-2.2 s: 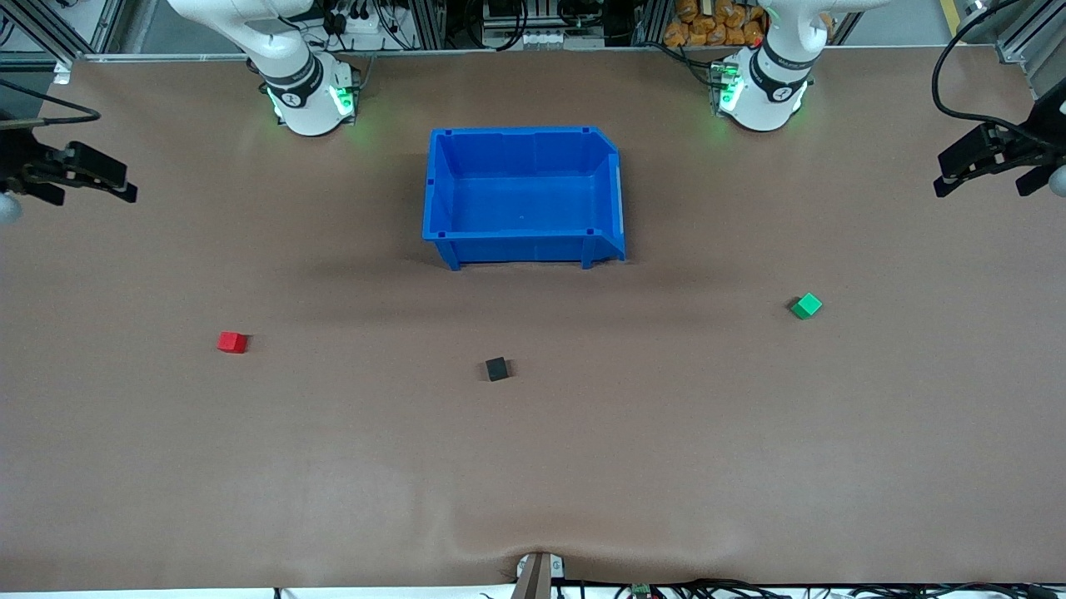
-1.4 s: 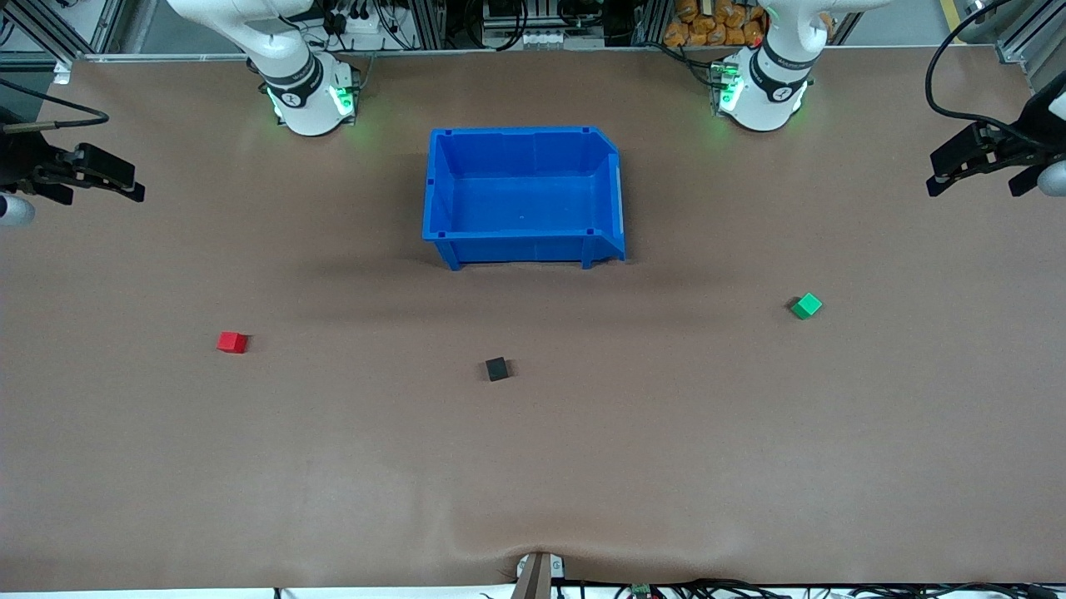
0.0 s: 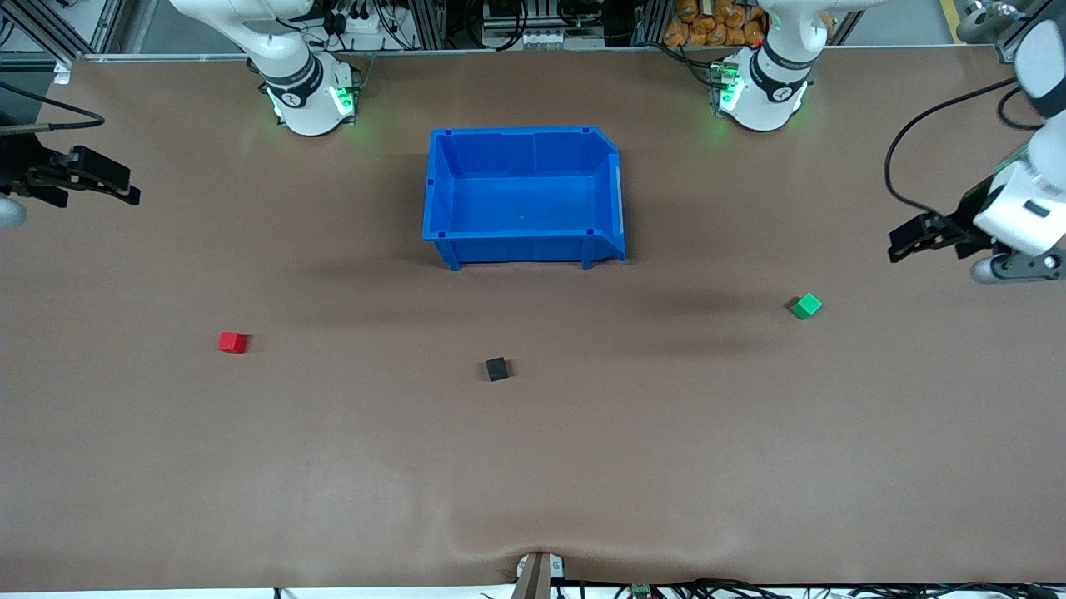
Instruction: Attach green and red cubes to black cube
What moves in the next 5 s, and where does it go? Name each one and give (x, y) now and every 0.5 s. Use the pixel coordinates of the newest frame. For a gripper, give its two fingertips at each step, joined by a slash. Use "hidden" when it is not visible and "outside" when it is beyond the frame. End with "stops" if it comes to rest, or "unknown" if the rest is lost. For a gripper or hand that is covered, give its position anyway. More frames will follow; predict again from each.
robot's left gripper: (899, 260)/(963, 255) (864, 288)/(920, 281) (842, 310)/(894, 302) (832, 313)/(881, 302) (825, 314)/(870, 298) (826, 319)/(868, 301) (822, 320)/(861, 299) (815, 322)/(851, 298) (807, 328)/(838, 302) (806, 325)/(834, 299) (810, 320)/(836, 294)
robot's right gripper: (71, 201)/(138, 199) (59, 189)/(123, 194) (70, 193)/(133, 198) (63, 191)/(126, 198) (34, 186)/(95, 198) (40, 188)/(102, 198) (44, 192)/(106, 201) (44, 203)/(107, 211) (43, 208)/(107, 216) stops

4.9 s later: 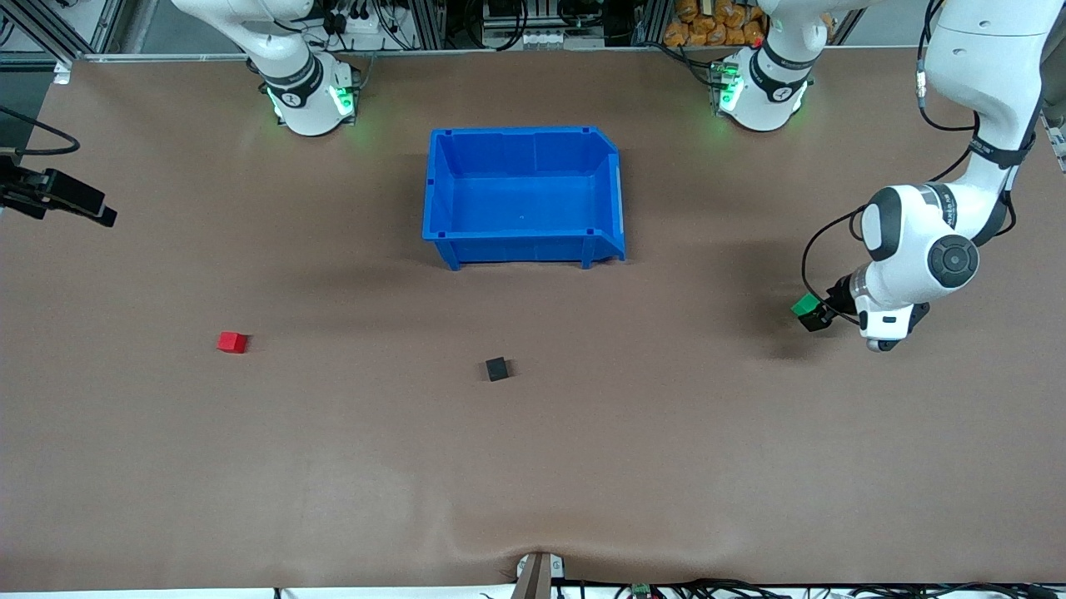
green cube: (806, 306) (806, 306) (806, 306) (806, 306) (804, 309) (801, 317) (781, 328) (712, 348) (618, 369) (545, 375) (526, 366)
robot's left gripper: (810, 320)/(836, 294) (808, 319)/(831, 296) (806, 320)/(828, 298) (807, 320)/(825, 302) (810, 320)/(822, 308) (812, 324)/(823, 311) (788, 344)/(796, 328) (722, 356)/(726, 338) (626, 379)/(624, 359) (541, 382)/(536, 363) (539, 372)/(535, 354)
robot's right gripper: (48, 213)/(112, 220) (48, 214)/(112, 221) (51, 215)/(115, 221) (57, 217)/(121, 223) (91, 264)/(150, 270) (152, 319)/(201, 328) (196, 347)/(239, 349) (208, 343)/(249, 344) (211, 341)/(251, 342) (226, 341)/(244, 340) (212, 358)/(229, 349)

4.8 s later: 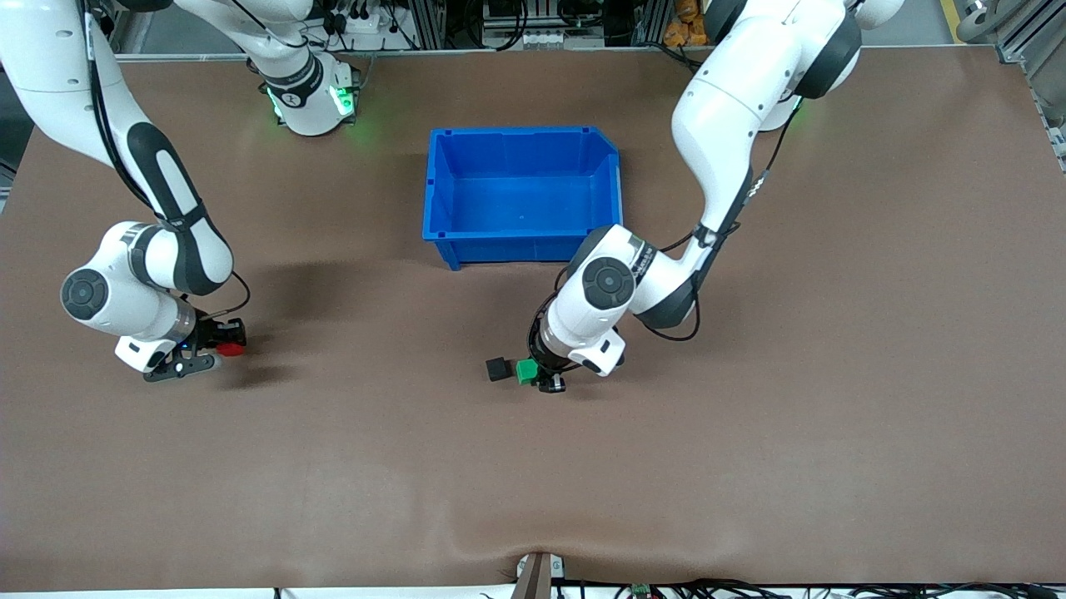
red cube: (230, 346) (215, 371) (308, 386) hidden hidden hidden hidden hidden hidden hidden hidden
robot's left gripper: (539, 377)/(534, 359) (534, 364)/(530, 347) (530, 366)/(526, 348) (530, 366)/(526, 349) (530, 367)/(526, 349) (528, 369)/(524, 352) (531, 379)/(524, 347) (561, 383)/(555, 337) (598, 372)/(604, 319) (709, 343)/(733, 288) (816, 321)/(853, 271)
robot's right gripper: (223, 346)/(240, 341) (209, 380)/(222, 364) (304, 399)/(308, 379) (357, 404)/(359, 385) (385, 403)/(390, 384) (406, 402)/(413, 383) (426, 397)/(434, 380) (445, 394)/(453, 377) (460, 387)/(466, 370) (466, 384)/(472, 367) (478, 378)/(484, 361)

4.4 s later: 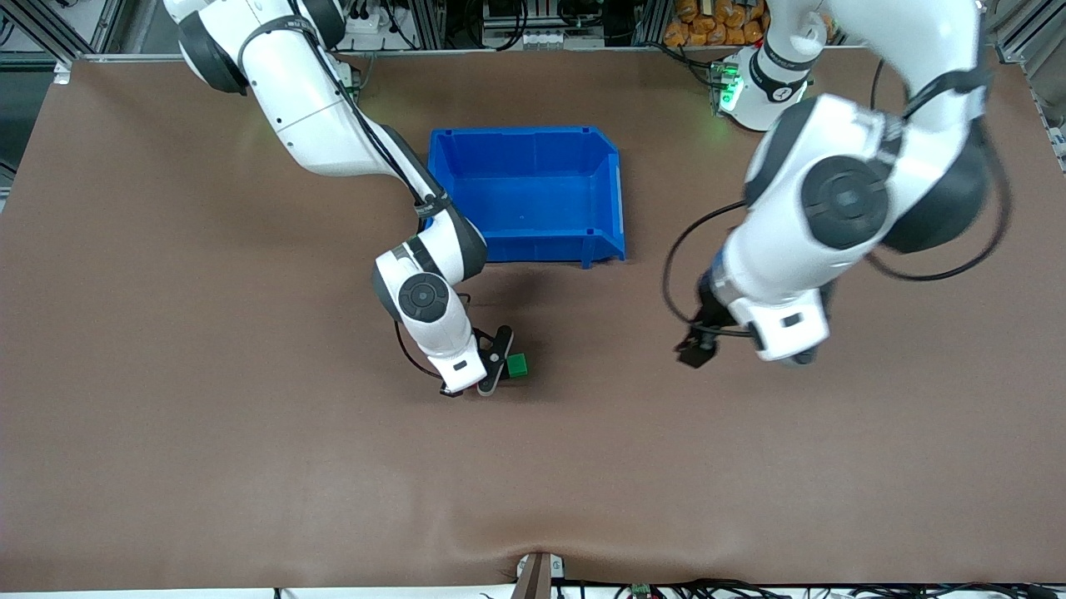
robot's left gripper: (690, 347)/(710, 292) (803, 323)/(839, 273) (875, 304)/(918, 257) (884, 288)/(932, 244) (917, 270)/(978, 239) (935, 247)/(1005, 229) (913, 222)/(983, 210) (895, 197)/(965, 189) (898, 189)/(968, 180) (902, 186)/(971, 176) (906, 184)/(977, 174)
robot's right gripper: (465, 385)/(472, 368) (475, 380)/(482, 363) (487, 377)/(499, 341) (469, 383)/(485, 342) (390, 382)/(422, 342) (241, 389)/(293, 356) (91, 346)/(159, 322) (38, 235)/(113, 220) (41, 189)/(111, 186) (53, 192)/(121, 193) (49, 193)/(117, 192)

